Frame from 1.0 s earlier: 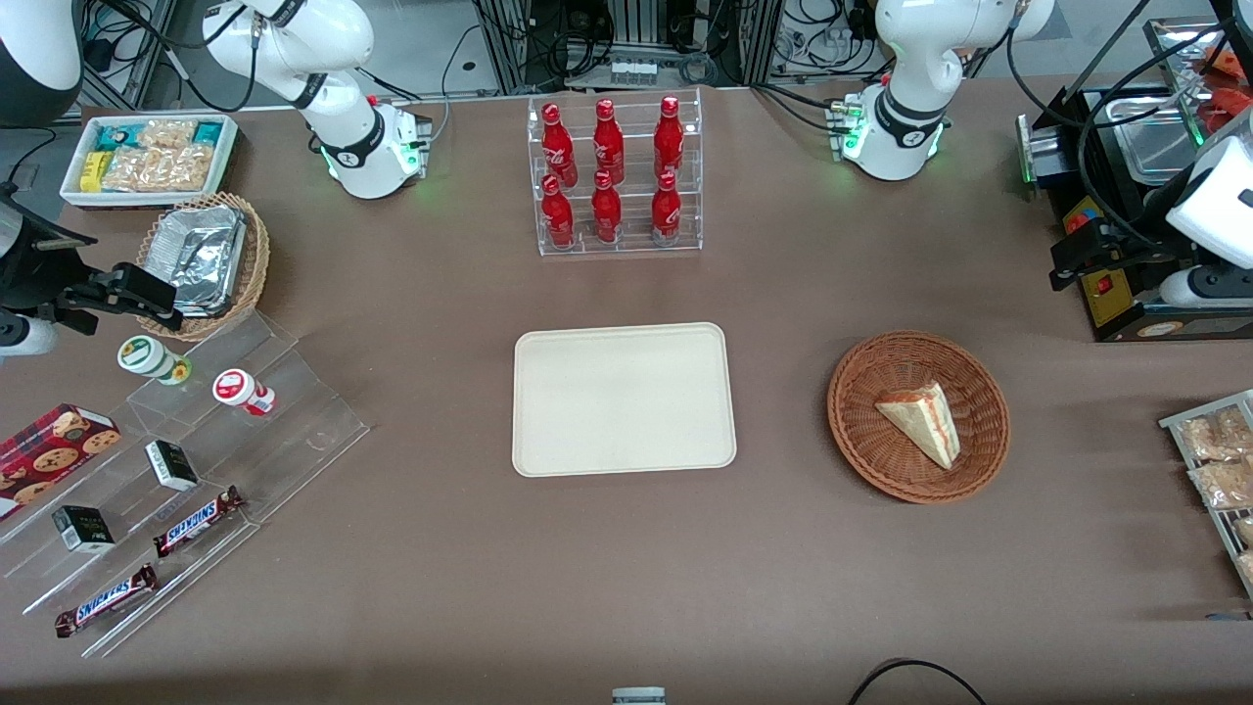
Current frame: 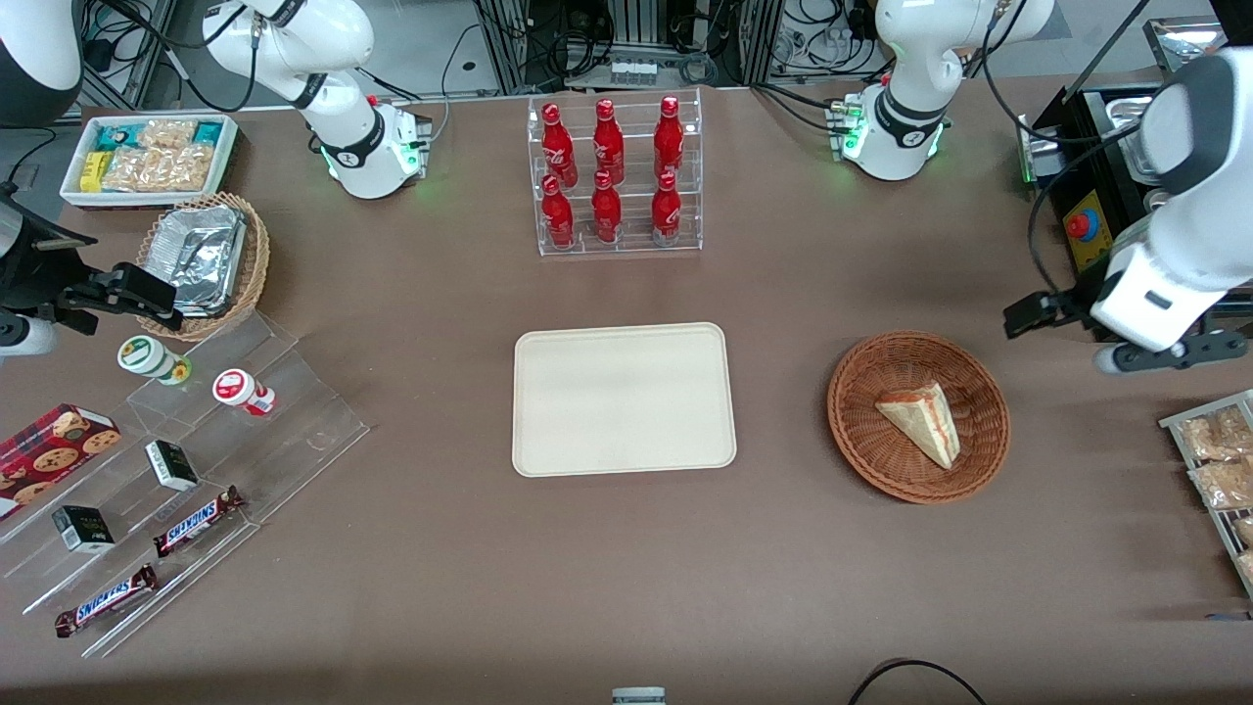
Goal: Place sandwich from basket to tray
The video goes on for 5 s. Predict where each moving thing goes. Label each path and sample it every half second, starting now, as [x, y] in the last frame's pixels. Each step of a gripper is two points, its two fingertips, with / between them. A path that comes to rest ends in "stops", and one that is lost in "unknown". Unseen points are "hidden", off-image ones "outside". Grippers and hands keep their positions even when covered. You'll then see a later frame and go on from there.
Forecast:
triangular sandwich: [924, 421] [924, 421] [924, 421] [924, 421] [924, 421] [924, 427] [919, 420] [857, 415] [752, 411] [667, 407] [627, 401]
gripper: [1011, 332]/[1080, 322] [954, 379]/[1006, 354] [916, 395]/[961, 367] [910, 405]/[950, 377] [902, 417]/[939, 390] [915, 418]/[929, 407] [937, 404]/[948, 397] [849, 393]/[863, 389] [727, 375]/[742, 373] [649, 378]/[663, 378] [626, 384]/[639, 384]

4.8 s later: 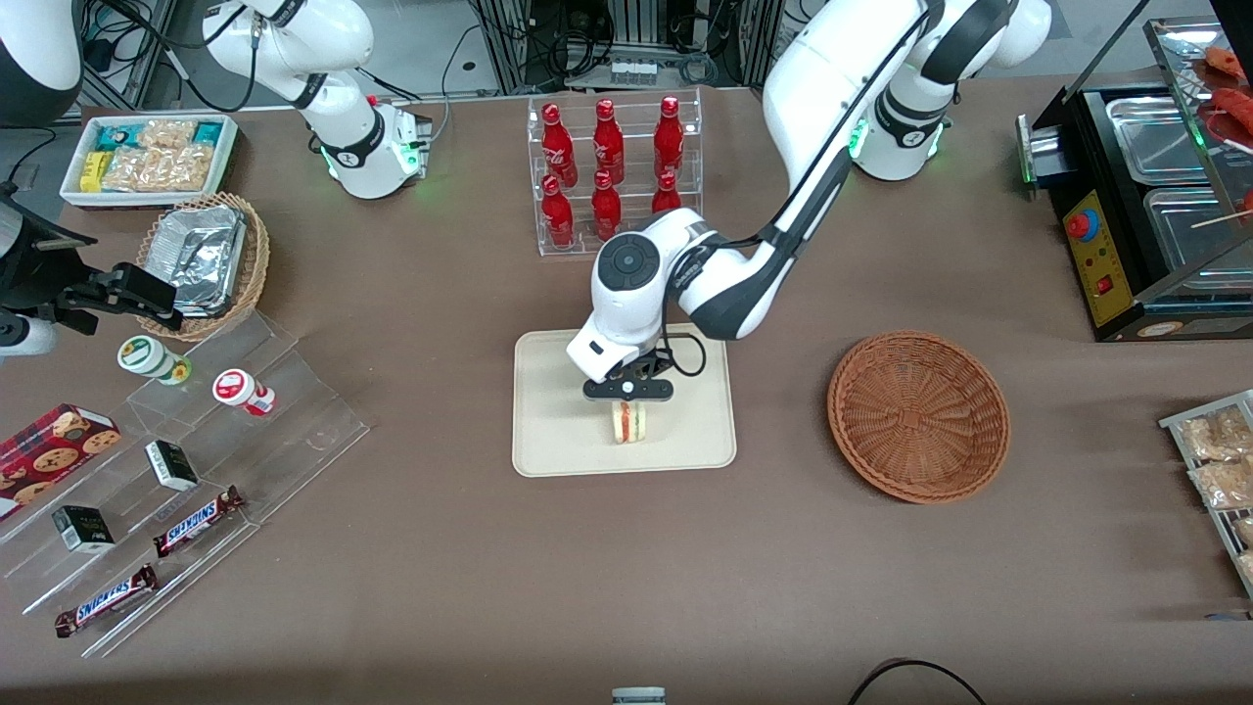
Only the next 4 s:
gripper: [623, 381]/[636, 381] [627, 388]/[637, 388] [604, 376]/[638, 377] [594, 377]/[648, 378] [661, 384]/[724, 372] [780, 368]/[852, 352] [911, 325]/[990, 317] [996, 274]/[1076, 275] [1057, 265]/[1140, 263]

